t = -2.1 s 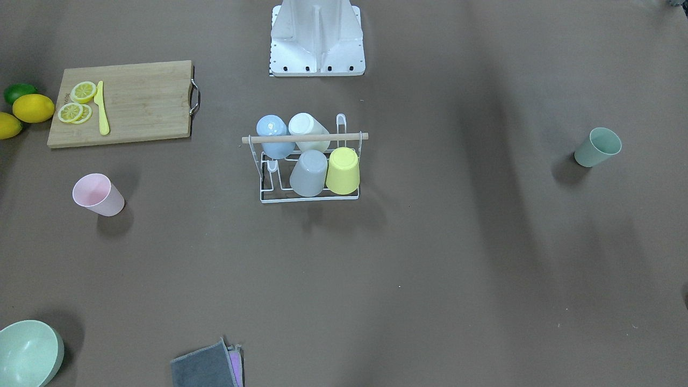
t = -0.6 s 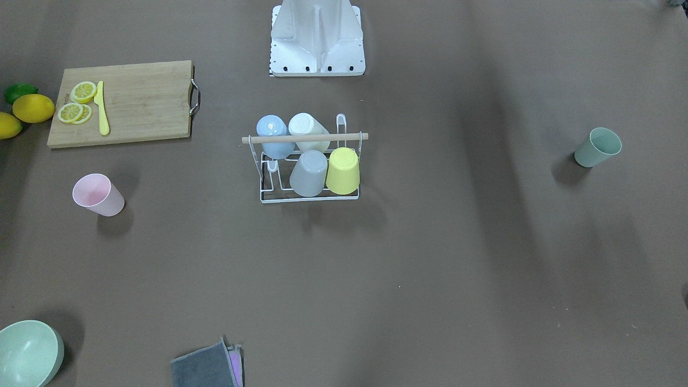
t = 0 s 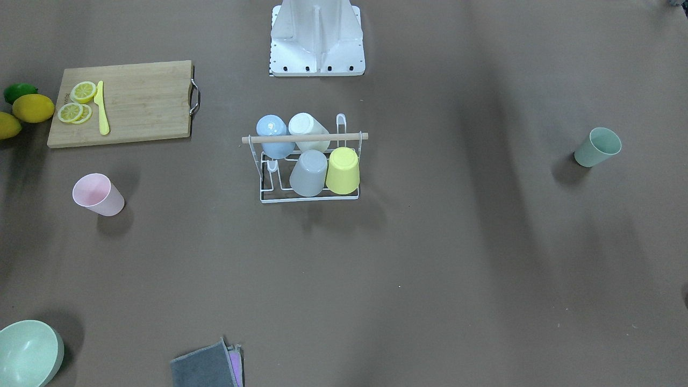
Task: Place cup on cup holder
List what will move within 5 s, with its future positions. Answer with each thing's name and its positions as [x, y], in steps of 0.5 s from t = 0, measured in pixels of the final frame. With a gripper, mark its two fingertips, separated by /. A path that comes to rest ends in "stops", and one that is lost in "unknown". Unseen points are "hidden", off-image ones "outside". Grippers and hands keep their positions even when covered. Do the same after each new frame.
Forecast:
robot's left gripper: outside outside outside outside/[665, 167] [671, 183]/[631, 182] [647, 187]/[609, 182] [633, 184]/[597, 177] [617, 178]/[583, 171] [604, 173]/[571, 167] [603, 170]/[571, 162] [602, 162]/[570, 155]
robot's right gripper: outside [7, 204]/outside [36, 214]/outside [63, 224]/[20, 222] [75, 233]/[32, 230] [93, 233]/[50, 230] [104, 228]/[62, 228] [108, 225]/[66, 224] [112, 219]/[71, 220] [112, 215]/[72, 217] [118, 214]/[79, 216]

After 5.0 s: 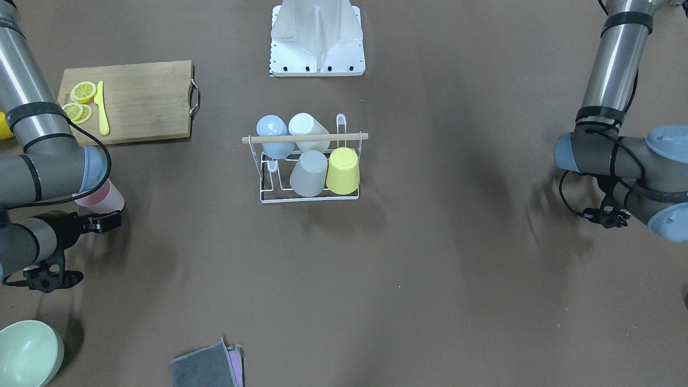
pink cup: [99, 195] [99, 195] [99, 195] [99, 195] [98, 195] [95, 195] [93, 196] [80, 202] [71, 209] [66, 216] [61, 223]
robot's left gripper: [602, 162]/[570, 155] [602, 157]/[569, 151] [603, 153]/[571, 148] [602, 152]/[571, 147] [603, 150]/[571, 144] [602, 148]/[572, 143] [600, 147]/[572, 143] [599, 147]/[576, 143] [609, 146]/[586, 142] [629, 140]/[605, 136] [658, 149]/[632, 144]
robot's right gripper: [119, 214]/[79, 216] [121, 209]/[83, 211] [123, 205]/[86, 206] [125, 203]/[89, 204] [126, 201]/[95, 201] [125, 199]/[98, 199] [119, 202]/[92, 203] [108, 206]/[80, 210] [98, 216]/[72, 224] [99, 224]/[76, 237] [89, 225]/[69, 241]

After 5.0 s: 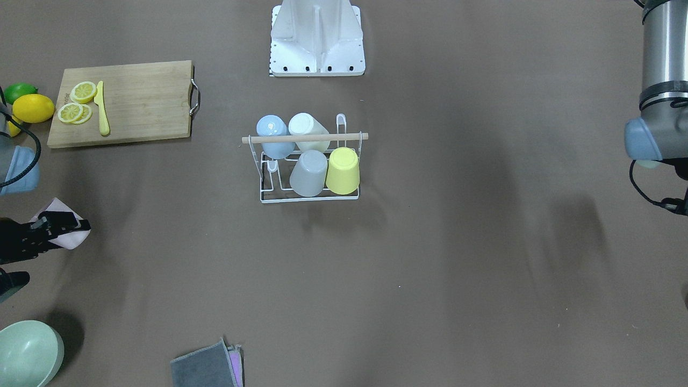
pink cup: [61, 224] [50, 231] [38, 238] [26, 241] [14, 235] [12, 229] [19, 203] [26, 176] [34, 147] [43, 116] [63, 105]
green cup: [656, 152] hidden hidden hidden hidden hidden hidden hidden [545, 163] [488, 139] [445, 121]
robot's left gripper: [659, 150]/[633, 145] [685, 168]/[655, 165] outside outside outside outside [687, 186]/[651, 181] [613, 194]/[580, 183] [545, 187]/[518, 169] [487, 166]/[462, 140] [433, 137]/[411, 108]
robot's right gripper: [89, 225]/[69, 241] [99, 222]/[81, 240] [97, 224]/[81, 248] [47, 232]/[30, 259] [39, 222]/[22, 253] [37, 216]/[20, 248] [44, 204]/[31, 237] [50, 164]/[49, 199] [36, 117]/[53, 153] [34, 81]/[66, 117] [59, 62]/[98, 94]

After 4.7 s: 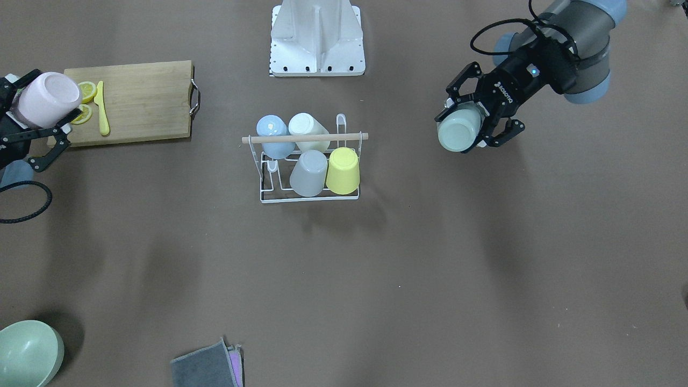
pink cup: [47, 101] [77, 108] [106, 115] [136, 117] [167, 114] [176, 116] [184, 118] [203, 125] [220, 134] [236, 144] [251, 154]
green cup: [461, 128] [432, 115] [402, 103] [381, 98] [370, 101] [359, 104] [350, 106] [345, 104] [342, 103] stops
robot's left gripper: [461, 153]/[438, 125] [412, 121]/[391, 93] [395, 117]/[375, 89] [383, 117]/[362, 91] [372, 118]/[350, 94] [358, 124]/[336, 101] [350, 124]/[329, 100] [345, 121]/[324, 98] [342, 121]/[322, 97] stops
robot's right gripper: [45, 70]/[81, 105] [70, 61]/[110, 91] [96, 79]/[133, 104] [111, 90]/[147, 114] [149, 87]/[185, 109] [157, 84]/[189, 104] [167, 91]/[194, 111] [189, 96]/[216, 117] [209, 107]/[236, 132] [234, 124]/[259, 152] [248, 132]/[272, 160]

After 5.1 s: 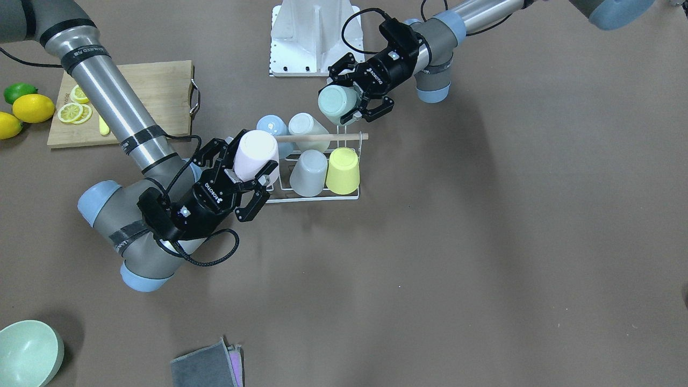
pink cup: [256, 157] [262, 153] [267, 151] [269, 156] [270, 163] stops
green cup: [339, 104] [339, 104] [339, 104] [338, 105] [337, 107] [337, 110] [339, 118] [341, 126] stops
robot's left gripper: [338, 121]/[318, 98] [338, 120]/[318, 97] [338, 120]/[318, 98] [338, 122]/[318, 100] [338, 124]/[318, 102] [337, 124]/[317, 102] [343, 124]/[317, 95] [345, 118]/[318, 87] [365, 106]/[331, 73] [404, 148]/[360, 120] [472, 218]/[420, 196]
robot's right gripper: [252, 130]/[275, 158] [258, 127]/[281, 153] [265, 126]/[287, 151] [267, 126]/[289, 150] [263, 124]/[290, 154] [256, 125]/[287, 160] [233, 118]/[267, 157] [198, 96]/[237, 137] [169, 55]/[211, 98] [151, 15]/[189, 65] [153, 46]/[170, 96]

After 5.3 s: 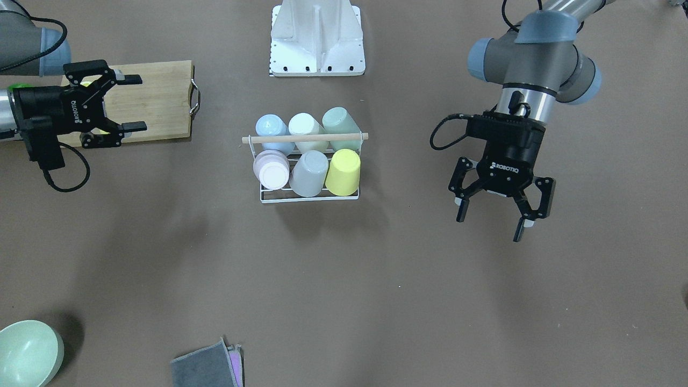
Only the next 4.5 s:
robot's left gripper: [513, 242]/[461, 224] [602, 249]/[547, 235] [675, 218]/[619, 212] outside/[660, 179] outside outside outside outside stops
robot's right gripper: [144, 80]/[148, 123] [117, 104]/[108, 132] [93, 107]/[77, 126] [57, 110]/[24, 118] [22, 125]/outside [1, 131]/outside outside outside outside outside

